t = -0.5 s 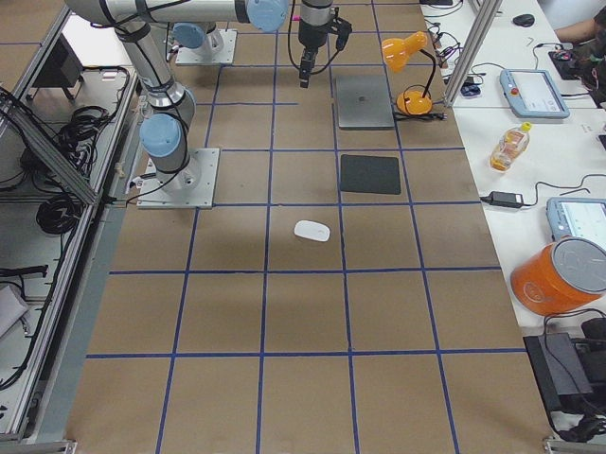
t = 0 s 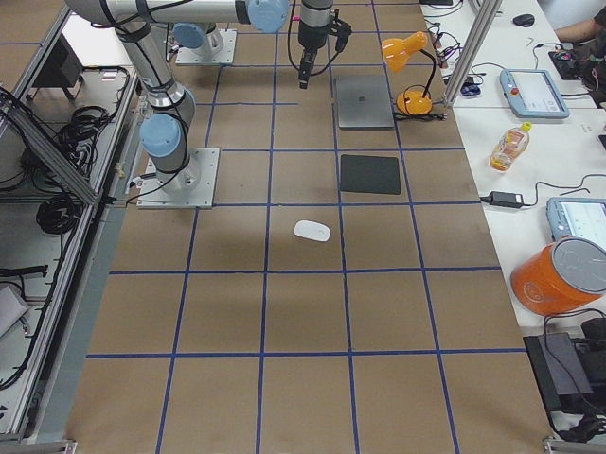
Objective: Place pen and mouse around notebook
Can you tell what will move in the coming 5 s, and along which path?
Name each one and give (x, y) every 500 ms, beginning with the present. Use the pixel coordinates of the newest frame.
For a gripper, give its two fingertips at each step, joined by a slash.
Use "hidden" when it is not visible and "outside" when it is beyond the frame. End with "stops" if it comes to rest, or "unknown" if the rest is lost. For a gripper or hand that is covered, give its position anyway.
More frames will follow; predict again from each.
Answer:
pink pen: (305, 18) (305, 18) (305, 18) (305, 18) (305, 18) (305, 18) (305, 18) (303, 21) (300, 26) (301, 46) (304, 74)
right gripper: (303, 89)/(305, 85) (310, 127)/(313, 123) (317, 166)/(320, 160) (321, 200)/(325, 193) (319, 223)/(324, 215) (316, 239)/(322, 229) (310, 244)/(317, 231) (307, 245)/(314, 232) (306, 244)/(313, 232) stops
left gripper: outside outside outside outside outside outside (312, 22)/(312, 17) (311, 24)/(310, 20) (308, 29)/(308, 25) (309, 46)/(307, 43) (310, 71)/(307, 69)

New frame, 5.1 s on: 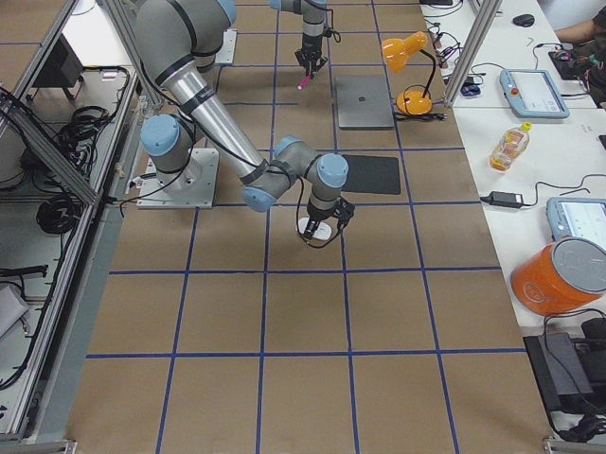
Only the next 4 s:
white computer mouse: (314, 229) (332, 213) (352, 191) (369, 172) (375, 171) stops
pink pen: (305, 81) (302, 95) hidden hidden hidden hidden hidden hidden (301, 101)
right gripper: (308, 239)/(314, 228) (327, 224)/(332, 213) (351, 201)/(353, 189) (371, 181)/(370, 170) (378, 180)/(376, 169) (383, 179)/(380, 168) (377, 171)/(376, 159) (361, 143)/(360, 134) (344, 115)/(345, 109)
left gripper: (311, 78)/(307, 76) (308, 91)/(303, 89) (317, 90)/(304, 86) (325, 72)/(307, 67) (315, 33)/(307, 28) (309, 10)/(308, 5) outside outside outside

